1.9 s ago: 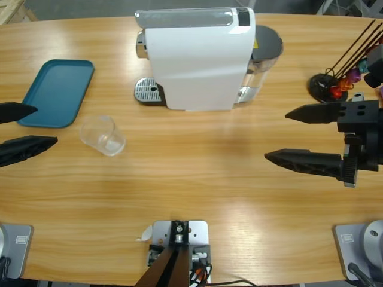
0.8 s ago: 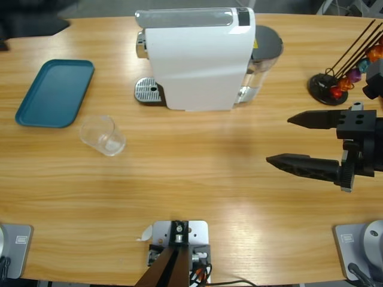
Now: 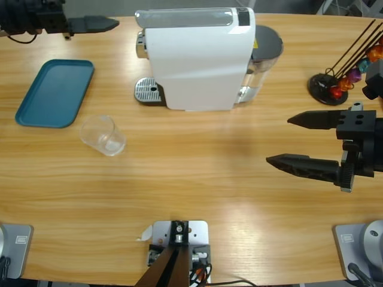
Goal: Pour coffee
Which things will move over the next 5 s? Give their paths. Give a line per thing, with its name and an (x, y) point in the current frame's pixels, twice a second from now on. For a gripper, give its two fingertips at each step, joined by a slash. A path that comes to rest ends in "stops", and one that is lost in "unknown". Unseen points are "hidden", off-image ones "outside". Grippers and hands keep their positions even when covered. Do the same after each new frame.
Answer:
silver coffee machine lever: (184, 18) (184, 18) (184, 18) (184, 17) (210, 11) (227, 7) stops
left gripper: (119, 22)/(120, 23) (129, 32)/(130, 33) (137, 22)/(138, 23) (138, 19)/(140, 21) (137, 7)/(139, 8) outside (3, 24)/(25, 33) (15, 75)/(42, 85) (23, 95)/(50, 107) stops
right gripper: (287, 121)/(266, 159) (287, 121)/(266, 159) (287, 121)/(266, 159) (287, 122)/(266, 159) (287, 122)/(266, 160) (293, 118)/(271, 153) (312, 109)/(290, 137) (366, 72)/(382, 96) outside outside outside

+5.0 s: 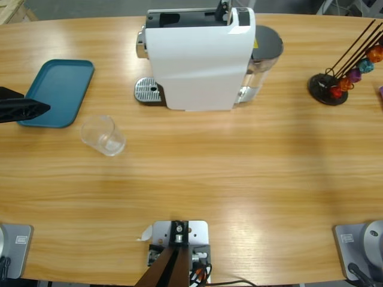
orange coffee capsule: (382, 41) (382, 41) (382, 41) (382, 41) (382, 41) (382, 41) hidden hidden (202, 22) (181, 27) (155, 22)
orange coffee capsule: (375, 54) (375, 54) (375, 54) (375, 54) (375, 54) (375, 54) (338, 99) (315, 126) (314, 118) stops
right gripper: outside outside outside outside outside outside outside outside (214, 8)/(208, 47) (189, 16)/(186, 44) (163, 12)/(162, 35)

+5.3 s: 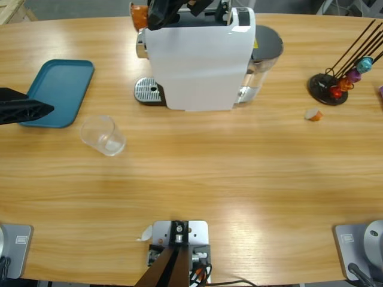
orange coffee capsule: (140, 17) (155, 4) (159, 2) (162, 4) (166, 7) hidden hidden hidden hidden hidden hidden
right gripper: (149, 8)/(148, 28) (162, 2)/(162, 7) (166, 0)/(166, 5) (168, 0)/(169, 9) (171, 1)/(171, 15) (169, 7)/(168, 21) (164, 7)/(163, 15) (191, 3)/(187, 11) (238, 7)/(231, 27) outside outside

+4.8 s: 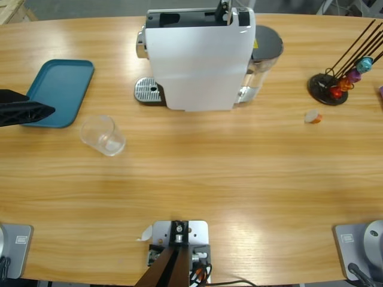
silver coffee machine lever: (227, 7) (227, 7) (227, 7) hidden (220, 5) (215, 4) (206, 4) (195, 5) (190, 6) (188, 7) (187, 8)

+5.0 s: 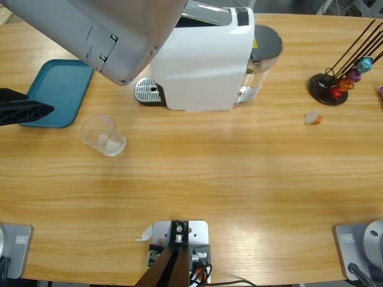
silver coffee machine lever: (187, 8) (186, 10) (185, 11) (184, 13) (184, 18) stops
left gripper: (29, 97)/(54, 109) (29, 97)/(54, 109) (30, 97)/(55, 109) (31, 98)/(56, 111) (32, 99)/(58, 112) (34, 100)/(59, 113) (35, 100)/(60, 113) (36, 101)/(62, 114) (36, 96)/(66, 111) (59, 115)/(87, 129) (80, 121)/(112, 141)
right gripper: outside outside outside outside outside outside outside outside (303, 47)/(253, 67) (308, 93)/(267, 116) (300, 108)/(264, 132)

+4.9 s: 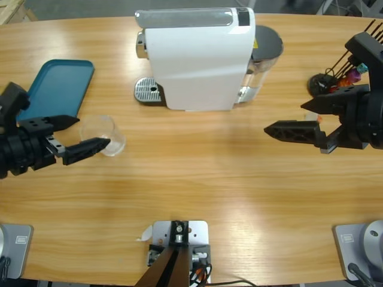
clear glass cup: (103, 136) (104, 136) (107, 136) (108, 132) (115, 122) (127, 93) (138, 79) (143, 77) (142, 81) (140, 85) (138, 87)
left gripper: (80, 120)/(111, 141) (83, 129)/(116, 145) (96, 132)/(126, 146) (103, 126)/(129, 138) (112, 115)/(137, 128) (125, 87)/(146, 99) (137, 72)/(155, 84) (141, 69)/(158, 82) (141, 72)/(159, 90) (137, 76)/(158, 95) (127, 72)/(151, 91)
right gripper: (300, 106)/(264, 130) (298, 115)/(263, 139) (299, 122)/(264, 145) (298, 125)/(264, 149) (297, 126)/(265, 150) (297, 126)/(265, 152) (297, 127)/(265, 153) (297, 127)/(265, 153) (296, 128)/(265, 155) (296, 129)/(265, 156) (297, 129)/(267, 157)

